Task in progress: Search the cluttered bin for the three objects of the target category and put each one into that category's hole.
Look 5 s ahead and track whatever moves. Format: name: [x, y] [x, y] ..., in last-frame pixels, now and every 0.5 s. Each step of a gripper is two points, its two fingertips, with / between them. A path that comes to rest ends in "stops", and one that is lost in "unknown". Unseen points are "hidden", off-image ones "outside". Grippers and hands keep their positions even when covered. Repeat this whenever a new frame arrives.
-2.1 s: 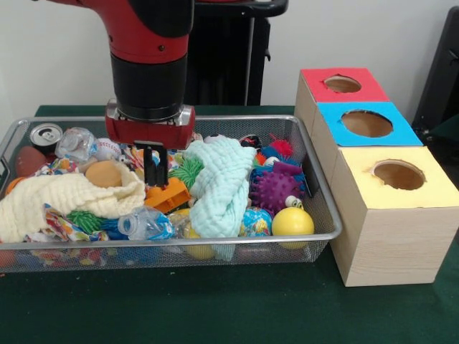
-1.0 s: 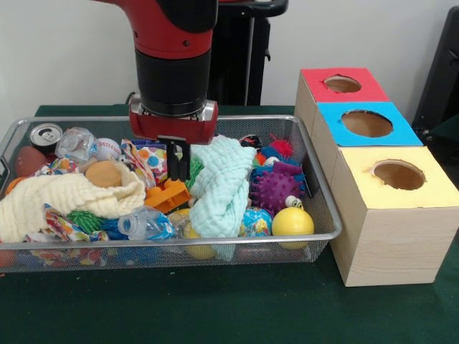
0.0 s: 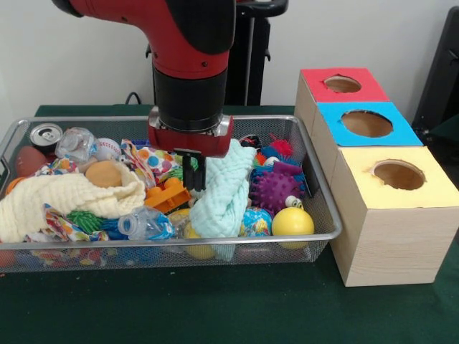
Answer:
gripper: [189, 190]/[189, 190] [194, 186]/[194, 186] [207, 175]/[207, 175] [232, 183]/[232, 183] [241, 196]/[241, 196] [249, 189]/[249, 189] [241, 174]/[241, 174] [209, 155]/[209, 155] [177, 166]/[177, 166] [205, 187]/[205, 187] [258, 190]/[258, 190]

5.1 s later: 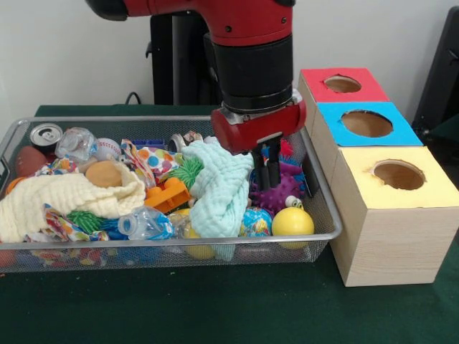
gripper: [265, 190]/[265, 190] [278, 192]/[278, 192] [285, 195]/[285, 195] [269, 206]/[269, 206] [247, 219]/[247, 219] [242, 227]/[242, 227] [240, 226]/[240, 226] [239, 226]/[239, 226] [235, 230]/[235, 230] [235, 227]/[235, 227] [238, 217]/[238, 217]

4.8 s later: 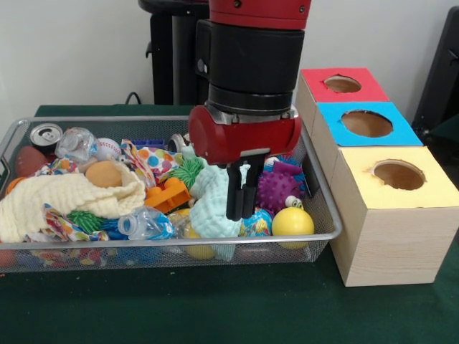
gripper: [238, 220]/[238, 220] [237, 218]/[237, 218] [224, 228]/[224, 228] [201, 243]/[201, 243] [175, 249]/[175, 249] [168, 230]/[168, 230] [168, 211]/[168, 211] [167, 212]/[167, 212] [154, 218]/[154, 218] [148, 224]/[148, 224] [168, 223]/[133, 230]

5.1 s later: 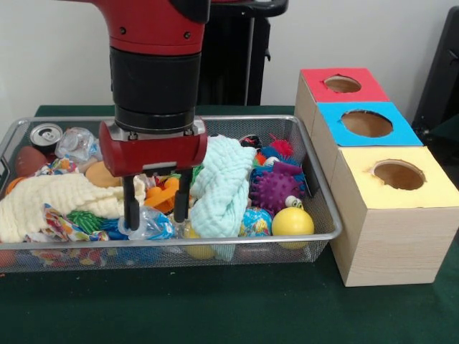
gripper: [169, 223]/[134, 230] [182, 219]/[149, 224] [185, 207]/[152, 206] [143, 206]/[112, 198] [117, 201]/[89, 190] [106, 196]/[83, 181] [117, 196]/[95, 181] [147, 190]/[126, 176] [152, 185]/[132, 171] [166, 191]/[146, 177] [182, 204]/[162, 190]

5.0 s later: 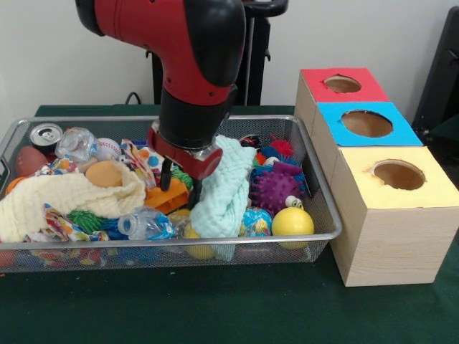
crumpled clear plastic bottle with blue label: [151, 224] [148, 226] [138, 221] [129, 221] [121, 221] [119, 224] [117, 223] [117, 222] [117, 211] [119, 186] [125, 159]
gripper: [182, 204]/[162, 190] [180, 215]/[159, 200] [171, 218]/[149, 201] [159, 222]/[137, 205] [153, 231]/[130, 214] [148, 232]/[125, 215] [143, 225]/[130, 216] [143, 224]/[131, 215] [144, 211]/[132, 203] [147, 188]/[134, 180] [153, 157]/[141, 149]

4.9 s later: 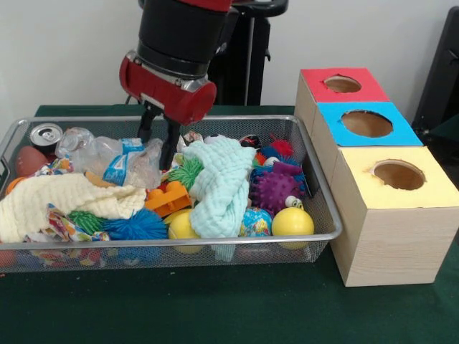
crumpled clear plastic bottle with blue label: [121, 163] [140, 140] [174, 113] [201, 94] [225, 81] [245, 72] [271, 57] [316, 43] [349, 47] [331, 74] [333, 82]
gripper: [151, 163]/[138, 155] [172, 137]/[160, 129] [202, 112]/[191, 105] [229, 88]/[221, 83] [245, 77]/[238, 72] [261, 68]/[254, 63] [290, 59]/[284, 54] [332, 38]/[327, 32] [373, 46]/[367, 41] [353, 78]/[347, 72] [356, 83]/[350, 76]

